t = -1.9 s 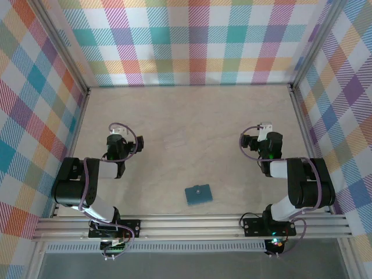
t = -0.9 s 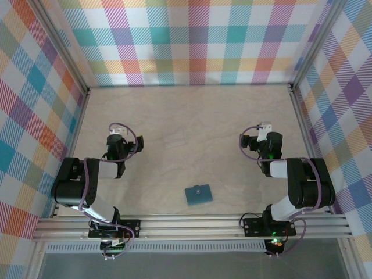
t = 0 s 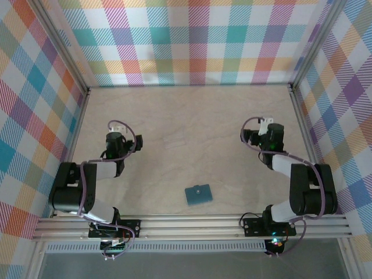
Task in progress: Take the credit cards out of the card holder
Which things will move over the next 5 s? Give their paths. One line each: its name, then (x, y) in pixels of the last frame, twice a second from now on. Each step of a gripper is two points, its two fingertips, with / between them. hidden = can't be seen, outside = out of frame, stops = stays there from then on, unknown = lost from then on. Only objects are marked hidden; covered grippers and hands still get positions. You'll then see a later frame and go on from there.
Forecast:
clear plastic tray: (174, 140) (174, 140) (174, 140) (174, 140) (174, 140) (176, 139) (192, 141) (197, 144) stops
robot's left gripper: (118, 137)/(138, 136) (124, 129)/(142, 124) (123, 137)/(143, 133) (119, 142)/(139, 139) (118, 143)/(139, 139) (119, 143)/(140, 140) (120, 144)/(140, 140) (122, 144)/(142, 141) (137, 149)/(156, 146) (157, 169)/(170, 168) (152, 167)/(166, 166)
robot's right gripper: (245, 130)/(264, 130) (224, 121)/(238, 123) (190, 127)/(198, 127) (180, 123)/(185, 123) (180, 128)/(184, 127) (186, 128)/(186, 128) (204, 128)/(205, 128) (207, 132)/(208, 132) (205, 130)/(213, 130) (204, 163)/(215, 166) (198, 183)/(210, 198)

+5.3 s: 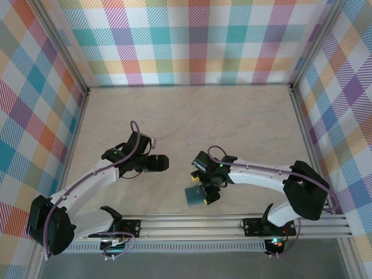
teal card holder: (198, 194) (198, 195) (196, 189) (192, 183) (189, 176) stops
robot's left gripper: (152, 165)/(166, 164) (152, 165)/(167, 165) (152, 167)/(167, 166) (152, 167)/(167, 166) (161, 168)/(172, 166) (177, 170)/(184, 170) (185, 174)/(190, 174) (185, 174)/(189, 175) (186, 173)/(186, 173) (185, 174)/(190, 175) (184, 175)/(191, 177)
robot's right gripper: (195, 181)/(205, 199) (197, 186)/(205, 202) (196, 184)/(207, 193) (181, 166)/(195, 167) (194, 166)/(204, 167) (193, 172)/(199, 173) (195, 173)/(196, 173) stops

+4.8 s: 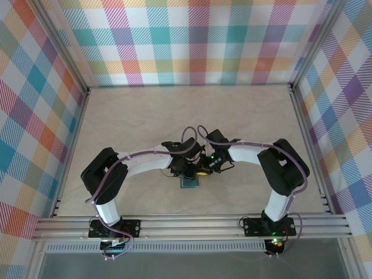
teal card holder: (189, 176) (189, 176) (191, 176) (196, 175) (194, 177) (198, 177) stops
robot's left gripper: (185, 175)/(192, 177) (184, 175)/(189, 177) (183, 173)/(184, 173) (177, 175)/(177, 175) (175, 178)/(175, 178) (179, 177)/(179, 177) stops
robot's right gripper: (196, 173)/(197, 173) (196, 173)/(196, 173) (197, 172)/(197, 172) (203, 171)/(206, 171) (196, 170)/(210, 171) (191, 173)/(209, 173) (192, 174)/(210, 173) (193, 173)/(210, 173) (195, 172)/(212, 172) (192, 172)/(209, 173) (194, 173)/(208, 174)

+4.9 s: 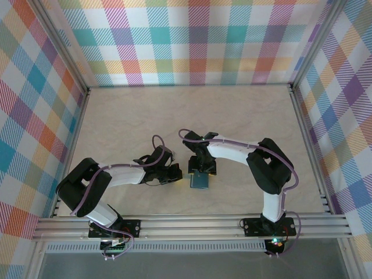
robot's left gripper: (182, 177)/(182, 177) (181, 177)/(181, 177) (180, 176)/(180, 176) (177, 176)/(177, 176) (177, 176)/(177, 176) (177, 176)/(177, 176) (177, 176)/(177, 176) (177, 176)/(177, 176) (176, 176)/(176, 176) (175, 176)/(175, 176) (171, 174)/(176, 173)
robot's right gripper: (194, 173)/(208, 174) (194, 171)/(208, 172) (196, 171)/(211, 172) (199, 174)/(213, 174) (189, 180)/(207, 179) (191, 182)/(209, 180) (190, 182)/(208, 180) (192, 180)/(211, 178) (198, 176)/(213, 175) (204, 172)/(210, 172) (201, 174)/(205, 174)

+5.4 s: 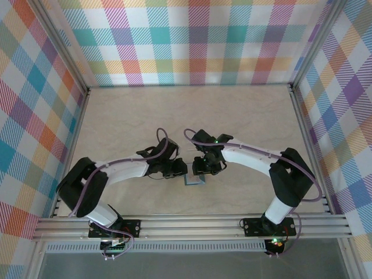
robot's left gripper: (184, 173)/(186, 172) (188, 175)/(190, 175) (188, 175)/(189, 175) (187, 175)/(188, 175) (187, 175)/(188, 175) (187, 175)/(188, 175) (185, 174)/(187, 174) (200, 168)/(201, 168) (198, 173)/(199, 173) stops
robot's right gripper: (197, 173)/(205, 173) (198, 171)/(209, 170) (205, 171)/(212, 171) (205, 169)/(215, 169) (203, 169)/(218, 169) (203, 169)/(219, 169) (205, 170)/(218, 171) (212, 167)/(221, 169) (215, 165)/(221, 167) (214, 166)/(216, 166) (211, 165)/(211, 165)

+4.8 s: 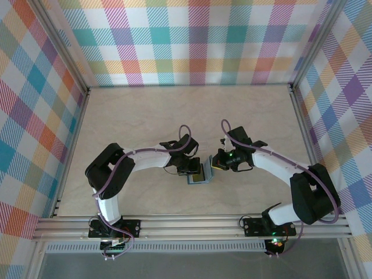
robot's left gripper: (198, 173)/(199, 173) (189, 169)/(191, 169) (185, 168)/(189, 168) (187, 172)/(190, 172) (185, 170)/(188, 171) (185, 169)/(188, 169) (185, 171)/(188, 171) (186, 173)/(187, 173) (186, 173)/(187, 173) (185, 173)/(186, 173) (189, 169)/(190, 169)
robot's right gripper: (212, 165)/(213, 165) (211, 165)/(211, 165) (205, 166)/(205, 166) (210, 167)/(214, 168) (216, 172)/(224, 173) (212, 164)/(222, 165) (200, 160)/(205, 161) (198, 171)/(201, 172) (196, 172)/(199, 173) (200, 171)/(203, 172) (202, 170)/(206, 171)

